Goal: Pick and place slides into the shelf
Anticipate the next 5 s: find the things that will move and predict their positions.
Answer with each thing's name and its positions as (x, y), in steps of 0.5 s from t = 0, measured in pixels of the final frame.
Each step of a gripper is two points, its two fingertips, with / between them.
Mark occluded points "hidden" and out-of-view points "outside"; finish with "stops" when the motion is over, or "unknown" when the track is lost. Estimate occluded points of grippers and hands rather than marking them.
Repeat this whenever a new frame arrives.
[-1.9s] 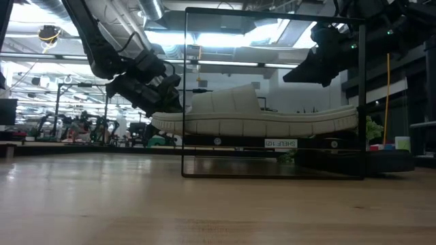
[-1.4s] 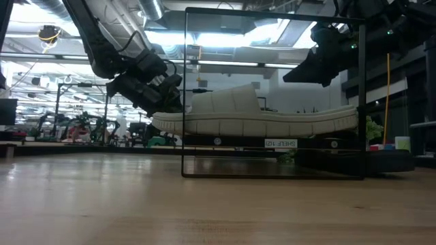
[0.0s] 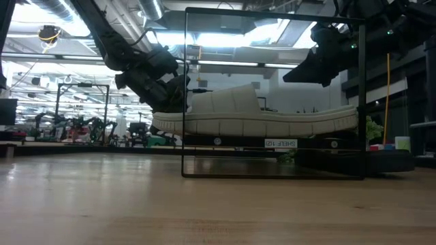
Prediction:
black metal shelf: (273, 95) (274, 95) (275, 95) (280, 93) (284, 92) (286, 91) (289, 90) stops
white slide sandal: (252, 116) (253, 116) (254, 116) (258, 115) (262, 115) (263, 115) stops
robot's left gripper: (192, 133)/(196, 127) (194, 130)/(194, 130) (194, 130)/(194, 130) (197, 130)/(197, 130) (194, 121)/(194, 121) (187, 123)/(187, 123) (189, 122)/(189, 122) (188, 123)/(189, 121) (186, 124)/(191, 117) (183, 124)/(187, 115) (189, 100)/(191, 92)

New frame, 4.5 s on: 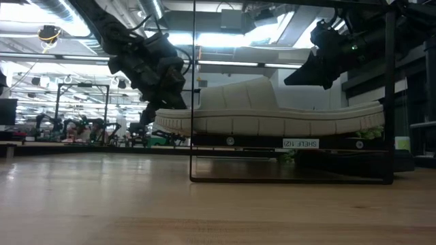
robot's left gripper: (183, 124)/(187, 115) (191, 98)/(192, 90) (191, 94)/(191, 89) (196, 74)/(194, 69) (190, 52)/(187, 46) (184, 55)/(182, 49) (185, 58)/(183, 54) (184, 63)/(182, 58) stops
robot's right gripper: (286, 85)/(286, 86) (286, 85)/(286, 86) (285, 79)/(285, 80) (313, 69)/(313, 70) (374, 78)/(374, 78) (370, 93)/(370, 93) (364, 122)/(363, 117) (365, 122)/(364, 117) (361, 136)/(361, 134) (356, 146)/(356, 144) (352, 143)/(353, 140)

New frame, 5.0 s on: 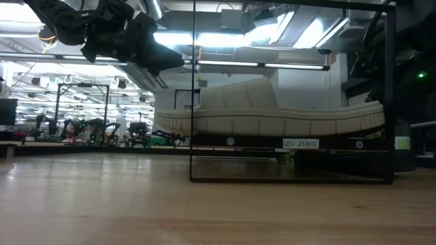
black slide sandal: (354, 157) (355, 157) (358, 152) (361, 123) (344, 78) (320, 49) (285, 53) (266, 52) (257, 49) (248, 46) (243, 43)
robot's left gripper: (184, 63)/(182, 58) (184, 63)/(182, 58) (184, 63)/(182, 59) (184, 63)/(182, 59) (184, 63)/(182, 59) (184, 62)/(182, 57) (190, 38)/(187, 35) (197, 36)/(197, 28) (216, 44)/(216, 34) (242, 43)/(242, 32) (242, 48)/(243, 37)
robot's right gripper: (352, 143)/(353, 140) (354, 148)/(355, 147) (357, 145)/(358, 145) (360, 115)/(360, 115) (338, 60)/(338, 60) (319, 50)/(320, 50) (293, 44)/(293, 44) (277, 48)/(277, 48) (260, 40)/(260, 40) (258, 41)/(258, 41) (256, 33)/(256, 33)

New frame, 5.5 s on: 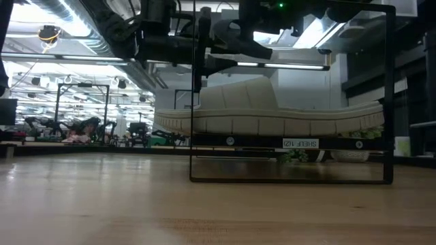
black slide sandal: (240, 41) (239, 41) (239, 40) (239, 41) (240, 41) (240, 39) (239, 39) (239, 38) (239, 38) (237, 34) (236, 30)
robot's left gripper: (238, 63)/(241, 53) (241, 58)/(242, 47) (237, 63)/(239, 50) (236, 66)/(238, 49) (235, 69)/(241, 53) (238, 63)/(243, 46) (239, 57)/(244, 39) (238, 57)/(243, 39) (242, 57)/(248, 39) (242, 56)/(248, 38) (243, 48)/(248, 30)
robot's right gripper: (254, 32)/(254, 32) (253, 32)/(253, 32) (252, 31)/(252, 31) (252, 31)/(252, 31) (252, 31)/(252, 31) (250, 30)/(251, 30) (250, 30)/(251, 30) (250, 30)/(251, 30) (251, 30)/(251, 30) (248, 25)/(249, 25) (245, 20)/(246, 20)

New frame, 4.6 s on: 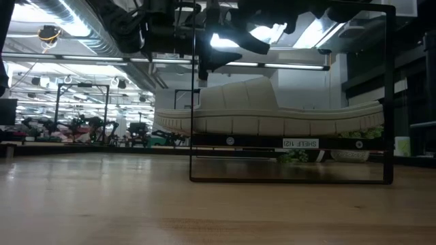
black slide sandal: (236, 33) (236, 30) (236, 33) (234, 35) (230, 36) (217, 36) (207, 41) (197, 46) (187, 55) (180, 59) (177, 58)
robot's left gripper: (242, 55)/(248, 37) (243, 48)/(248, 30) (245, 46)/(247, 38) (246, 50)/(247, 45) (239, 50)/(239, 46) (221, 50)/(221, 46) (200, 54)/(199, 50) (179, 63)/(178, 59) (153, 79)/(151, 75) (143, 83)/(139, 79) (139, 82)/(135, 78)
robot's right gripper: (247, 22)/(247, 22) (245, 19)/(245, 19) (245, 19)/(245, 19) (243, 23)/(245, 23) (244, 22)/(248, 23) (247, 15)/(255, 16) (266, 16)/(267, 16) (256, 14)/(256, 15) (255, 13)/(256, 15) (242, 8)/(243, 18) (232, 18)/(234, 29)

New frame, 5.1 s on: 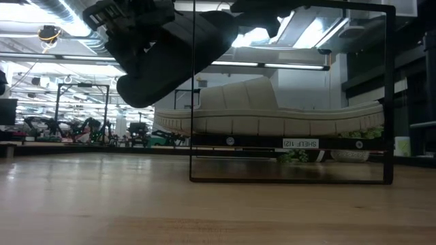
black slide sandal: (177, 57) (178, 56) (182, 57) (187, 58) (191, 59) (213, 59) (228, 63) (232, 70) (236, 77) hidden hidden
robot's left gripper: (139, 82)/(135, 78) (139, 81)/(135, 77) (140, 78)/(136, 74) (145, 81)/(141, 77) (162, 86)/(153, 79) (184, 50)/(177, 45) (193, 39)/(185, 33) (206, 56)/(204, 52) (204, 63)/(202, 61) (199, 69)/(198, 68) (200, 66)/(199, 66)
robot's right gripper: (232, 13)/(232, 25) (231, 13)/(231, 26) (225, 19)/(226, 30) (227, 28)/(228, 31) (232, 30)/(233, 32) (252, 29)/(253, 31) (260, 42)/(262, 43) (267, 55)/(269, 56) (268, 60)/(270, 62) (267, 78)/(269, 80) (270, 90)/(272, 92)

